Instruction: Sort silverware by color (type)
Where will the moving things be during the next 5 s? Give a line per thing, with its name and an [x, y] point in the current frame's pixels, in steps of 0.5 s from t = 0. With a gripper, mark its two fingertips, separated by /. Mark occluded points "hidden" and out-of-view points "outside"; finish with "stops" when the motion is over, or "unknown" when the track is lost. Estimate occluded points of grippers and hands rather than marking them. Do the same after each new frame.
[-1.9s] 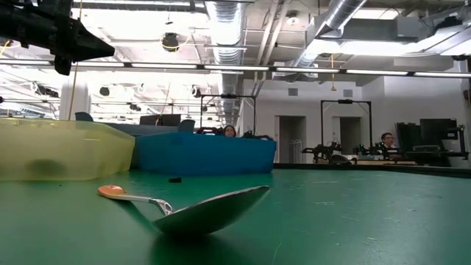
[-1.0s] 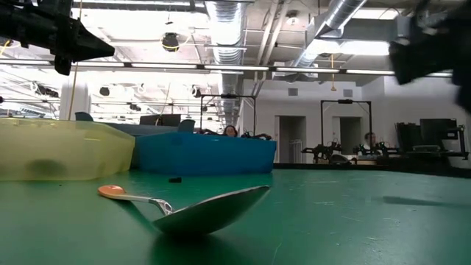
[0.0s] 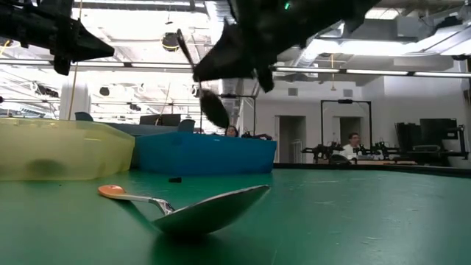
black plastic spoon: [204, 87] [114, 70] [86, 79] [75, 95] [73, 107] hidden hidden hidden hidden hidden hidden
robot's right gripper: [199, 80]/[199, 80] [124, 49]/[124, 49] [54, 62]/[54, 62] [65, 92]/[65, 92] [76, 118]/[76, 118] [75, 124]/[75, 121] [69, 110]/[72, 101] [87, 77]/[99, 81] [178, 126]/[189, 131] [164, 91]/[174, 108] [151, 83]/[127, 78]

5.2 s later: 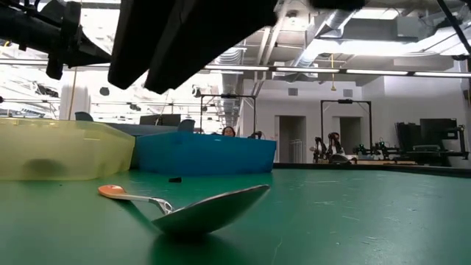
metal spoon with orange handle: [191, 209] [191, 209] [191, 209] [191, 209] [191, 209] [189, 203] [209, 196] [254, 188] [263, 187] [263, 187] [259, 185]
robot's right gripper: [154, 93]/[123, 82] [189, 172]/[147, 156] [185, 190]/[136, 173] [175, 186]/[128, 172] [172, 178]/[125, 167] [140, 202]/[118, 196] [195, 203]/[193, 202] [261, 195]/[260, 195] [267, 172]/[264, 173] [233, 177]/[236, 175] [236, 204]/[240, 194]

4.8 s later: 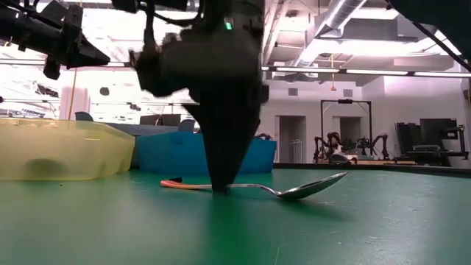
metal spoon with orange handle: [263, 187] [254, 182] [226, 141] [193, 91] [185, 73] [206, 116] [205, 137] hidden hidden hidden hidden
robot's left gripper: [109, 63]/[110, 62] [109, 63]/[110, 62] [109, 63]/[110, 62] [109, 63]/[110, 62] [109, 63]/[110, 62] [109, 64]/[110, 63] [107, 67]/[108, 65] [106, 67]/[107, 66] [106, 66]/[107, 65] [112, 50]/[113, 48] [115, 40]/[116, 38]
robot's right gripper: [223, 187]/[228, 182] [233, 202]/[236, 196] [230, 196]/[231, 195] [193, 119]/[193, 119] [173, 63]/[173, 63] [199, 115]/[199, 115] [203, 144]/[203, 144] [204, 143]/[203, 142] [199, 120]/[197, 120] [203, 20]/[201, 26] outside

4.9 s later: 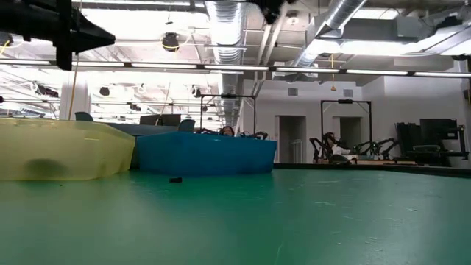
robot's left gripper: [115, 44]/[115, 42] [115, 34]/[116, 32] [116, 30]/[116, 28] [116, 25]/[116, 23] [131, 66]/[131, 64] [130, 69]/[130, 68] stops
robot's right gripper: outside outside/[300, 7] outside [373, 18]/[370, 26] [357, 69]/[356, 76] [357, 87]/[357, 93] stops

